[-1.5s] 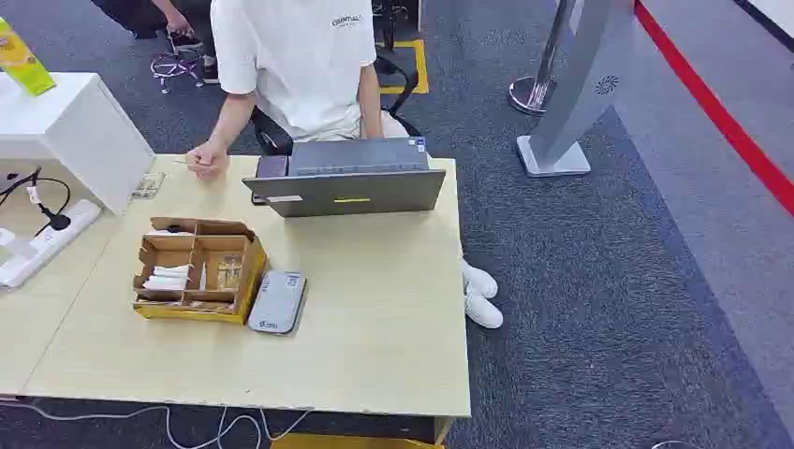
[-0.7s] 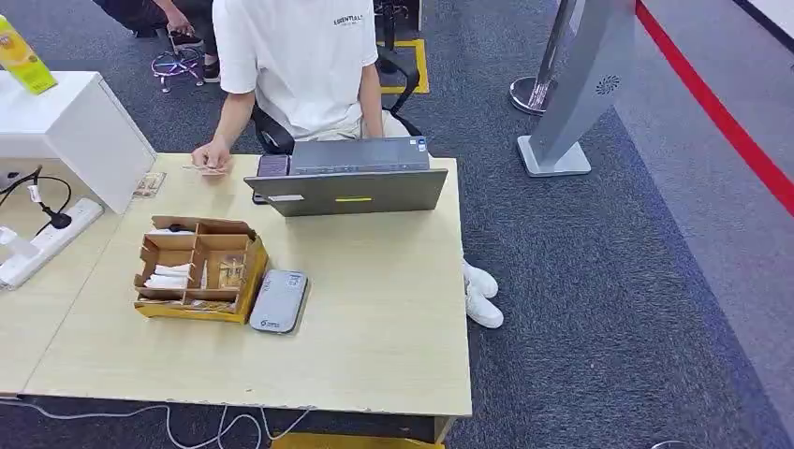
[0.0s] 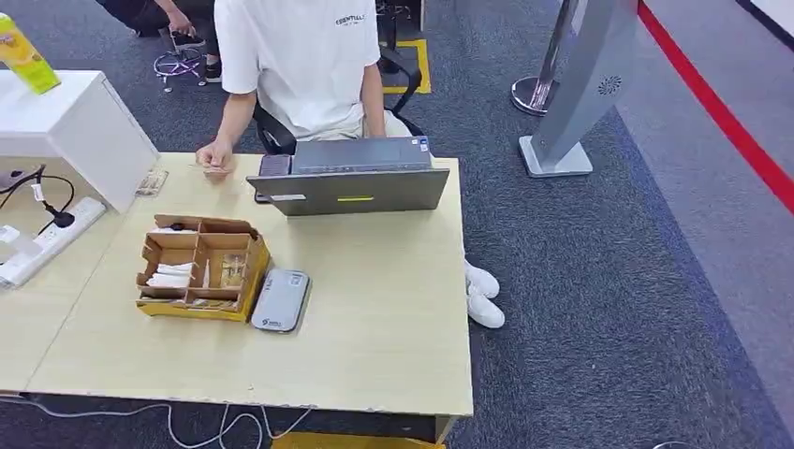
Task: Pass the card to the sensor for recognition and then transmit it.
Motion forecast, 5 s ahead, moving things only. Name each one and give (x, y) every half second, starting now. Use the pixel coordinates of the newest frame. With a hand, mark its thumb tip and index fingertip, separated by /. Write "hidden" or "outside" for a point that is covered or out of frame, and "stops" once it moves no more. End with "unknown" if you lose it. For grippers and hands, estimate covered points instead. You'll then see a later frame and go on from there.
beige printed card: (212, 169) (212, 171) (211, 173) (209, 175) (163, 175) (84, 188) (54, 205) (27, 199) (26, 183) (84, 193) (141, 202)
five-fingered robot hand: outside outside outside outside outside outside outside (25, 208)/(3, 212) (38, 188)/(21, 187) (92, 199)/(75, 197) (146, 209)/(130, 208)
human hand: (216, 165)/(201, 165) (215, 166)/(202, 166) (215, 166)/(202, 166) (213, 167)/(200, 167) (165, 168)/(156, 173) (100, 177)/(95, 184) (54, 196)/(53, 204) (31, 186)/(29, 194) (51, 172)/(52, 181) (125, 168)/(121, 177) (199, 165)/(190, 172)

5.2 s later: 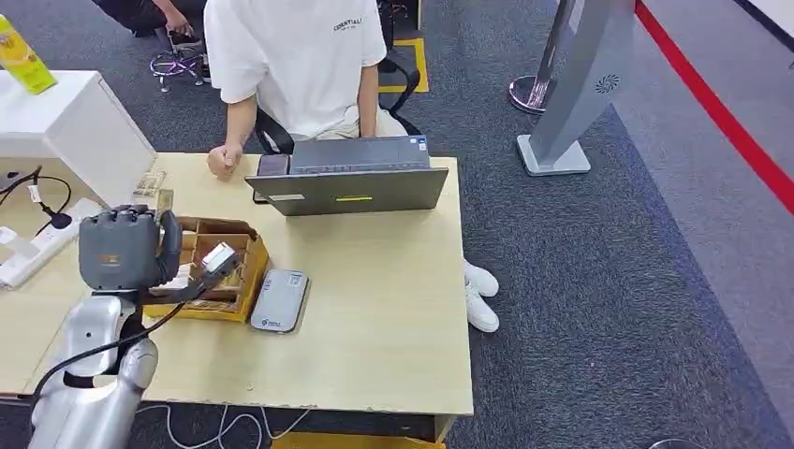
beige printed card: (164, 206) hidden hidden hidden hidden (275, 284) (280, 289) (229, 226) (178, 162) (158, 127) (172, 130)
five-fingered robot hand: (167, 213)/(151, 212) (200, 228)/(185, 227) (233, 243)/(219, 241) (257, 260)/(244, 258) (277, 279)/(264, 277) (287, 293)/(275, 289) (287, 299)/(275, 294) (236, 237)/(224, 232) (185, 175)/(172, 170) (165, 139)/(147, 122) (181, 146)/(163, 94)
human hand: (228, 164)/(217, 170) (237, 162)/(232, 170) (245, 161)/(247, 170) (246, 160)/(251, 170) (243, 160)/(248, 171) (242, 160)/(247, 174) (242, 161)/(247, 174) (212, 170)/(212, 182) (183, 178)/(177, 191) (167, 166)/(159, 175) (185, 158)/(175, 162)

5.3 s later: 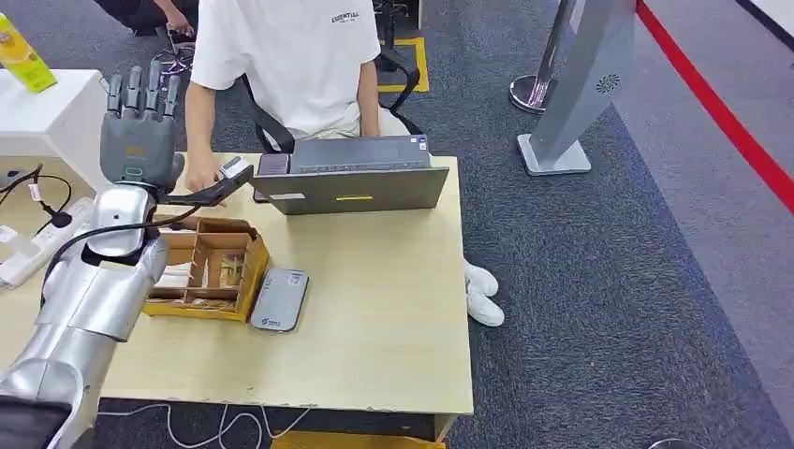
tan printed card: (208, 305) hidden hidden hidden hidden hidden (208, 305) (208, 305) (208, 302) (201, 268) (176, 198)
five-fingered robot hand: (180, 155)/(175, 77) (239, 269)/(249, 213) (242, 332)/(255, 272) (224, 317)/(231, 252) (222, 307)/(225, 242) (220, 309)/(223, 243) (216, 311)/(217, 247) (212, 305)/(212, 273) (210, 303)/(210, 281) (198, 274)/(197, 257) (167, 207)/(164, 191)
human hand: (208, 184)/(195, 189) (225, 172)/(220, 187) (247, 157)/(252, 170) (249, 156)/(257, 170) (249, 156)/(257, 171) (249, 156)/(257, 171) (249, 156)/(257, 171) (249, 158)/(255, 171) (250, 158)/(253, 169) (249, 158)/(251, 169) (219, 146)/(220, 157)

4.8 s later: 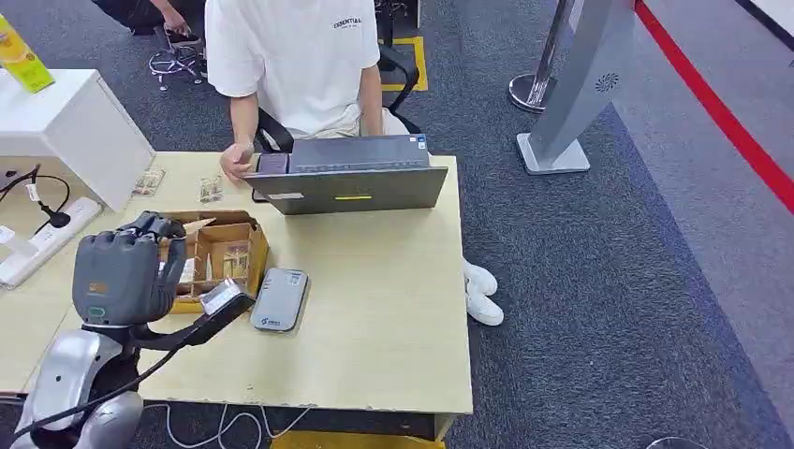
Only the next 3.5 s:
tan printed card: (190, 228) (155, 151) (153, 119) (189, 143) (202, 151) (208, 164) (214, 176) (217, 184)
five-fingered robot hand: (179, 239)/(177, 226) (148, 159)/(143, 139) (140, 123)/(125, 74) (155, 141)/(129, 55) outside outside outside outside
human hand: (246, 158)/(248, 169) (180, 128)/(178, 139) (157, 120)/(148, 130) (186, 144)/(180, 156) (199, 175)/(202, 194) (214, 223)/(210, 243) (228, 270)/(218, 292) (237, 299)/(223, 321)

